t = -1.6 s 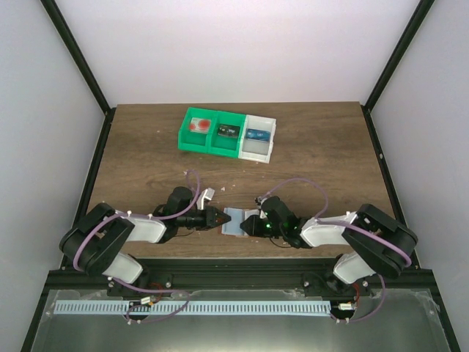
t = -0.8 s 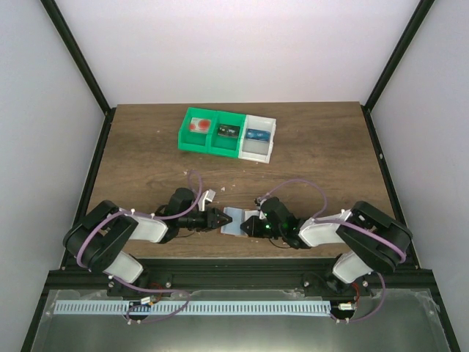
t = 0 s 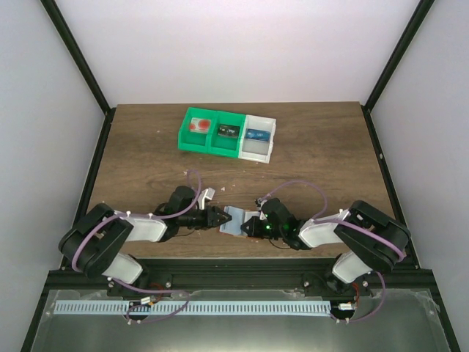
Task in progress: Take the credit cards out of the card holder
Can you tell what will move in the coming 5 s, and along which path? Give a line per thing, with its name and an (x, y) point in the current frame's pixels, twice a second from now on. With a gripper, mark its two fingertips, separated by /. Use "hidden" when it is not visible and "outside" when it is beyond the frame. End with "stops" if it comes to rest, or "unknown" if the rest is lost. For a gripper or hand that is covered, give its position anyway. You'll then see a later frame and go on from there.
robot's left gripper: (226, 219)/(231, 217) (227, 220)/(232, 218) (230, 219)/(235, 217) (233, 221)/(237, 219) (239, 219)/(243, 217) (249, 219)/(253, 217) (246, 216)/(251, 215) (238, 220)/(243, 218) (233, 218)/(239, 216) (238, 221)/(243, 219) (239, 222)/(244, 220)
robot's right gripper: (242, 228)/(242, 228) (242, 228)/(242, 228) (241, 228)/(242, 228) (240, 227)/(242, 228) (246, 226)/(249, 227) (253, 224)/(256, 225) (261, 220)/(267, 221) (256, 226)/(259, 226) (255, 228)/(259, 229) (254, 221)/(257, 222) (254, 227)/(256, 227)

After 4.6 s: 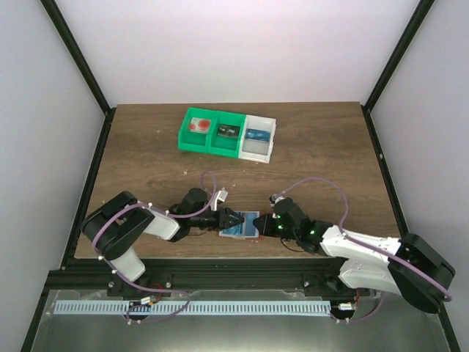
blue VIP credit card: (250, 224) (250, 225) (251, 225) (251, 225) (251, 225) (251, 225) (251, 225) (251, 225) (245, 220) (237, 214) (232, 209)
robot's left gripper: (239, 221)/(244, 219) (239, 222)/(244, 220) (240, 224)/(244, 222) (240, 222)/(244, 221) (239, 222)/(244, 221) (241, 223)/(245, 222) (243, 224)/(244, 224) (244, 224)/(244, 224) (241, 223)/(241, 223) (231, 214)/(231, 214) (225, 210)/(225, 210)
robot's right gripper: (254, 222)/(256, 222) (256, 229)/(258, 230) (255, 229)/(258, 230) (256, 228)/(258, 229) (255, 227)/(257, 228) (256, 229)/(257, 229) (255, 229)/(257, 229) (256, 229)/(257, 229) (256, 229)/(258, 229) (259, 227)/(261, 227) (254, 210)/(258, 206)

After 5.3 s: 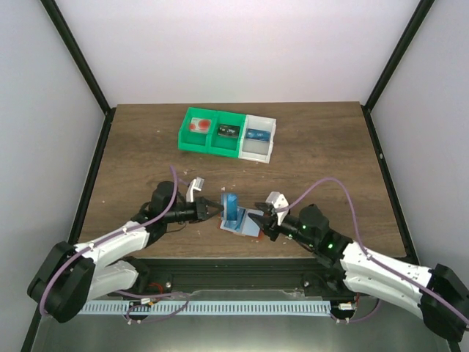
blue VIP credit card: (230, 207) (234, 207) (234, 209) (235, 208) (238, 195) (236, 205) (235, 217) (235, 223) (240, 206) (254, 165) (265, 132)
robot's left gripper: (223, 208)/(223, 208) (226, 207)/(226, 207) (227, 210)/(227, 210) (224, 208)/(226, 205) (217, 200)/(221, 201) (223, 204)/(223, 204) (225, 213)/(225, 213) (224, 220)/(224, 220) (224, 211)/(225, 216) (203, 192)/(218, 201) (195, 189)/(212, 199)
robot's right gripper: (248, 214)/(255, 205) (238, 226)/(243, 210) (237, 225)/(240, 214) (239, 213)/(240, 213) (251, 199)/(251, 199) (246, 206)/(246, 206) (248, 215)/(252, 213) (247, 222)/(251, 220) (248, 213)/(248, 213) (269, 159)/(269, 159) (269, 130)/(269, 130)

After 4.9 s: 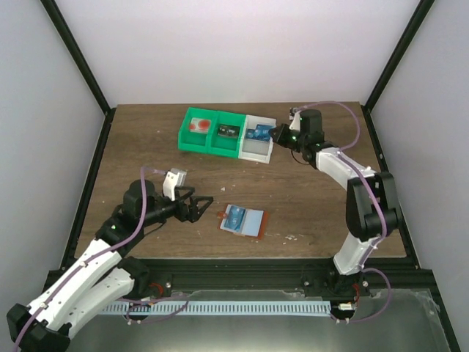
robot's left gripper: (195, 189)/(212, 199) (193, 189)/(211, 199) (194, 189)/(211, 199) (194, 189)/(211, 199) (193, 189)/(211, 199) (193, 189)/(212, 198) (205, 200)/(217, 203) (219, 214)/(220, 214) (221, 221)/(224, 221) (224, 230)/(226, 230) (225, 221)/(225, 221)
robot's right gripper: (271, 131)/(271, 131) (267, 130)/(267, 130) (263, 126)/(263, 126) (261, 125)/(263, 127) (260, 116)/(268, 122) (261, 109)/(269, 115) (262, 150)/(271, 156) (248, 205)/(256, 208) (239, 217)/(247, 220) stops

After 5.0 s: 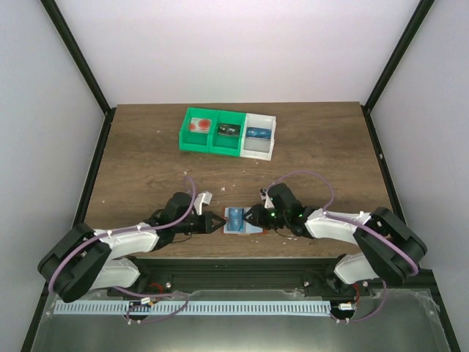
robot's right gripper: (243, 217)/(248, 219) (241, 221)/(246, 222) (241, 224)/(245, 225) (243, 225)/(243, 226) (244, 226)/(244, 226) (244, 227)/(244, 227) (244, 227)/(244, 227) (245, 228)/(245, 228) (245, 228)/(246, 228) (247, 228)/(247, 228) (248, 229)/(249, 230)

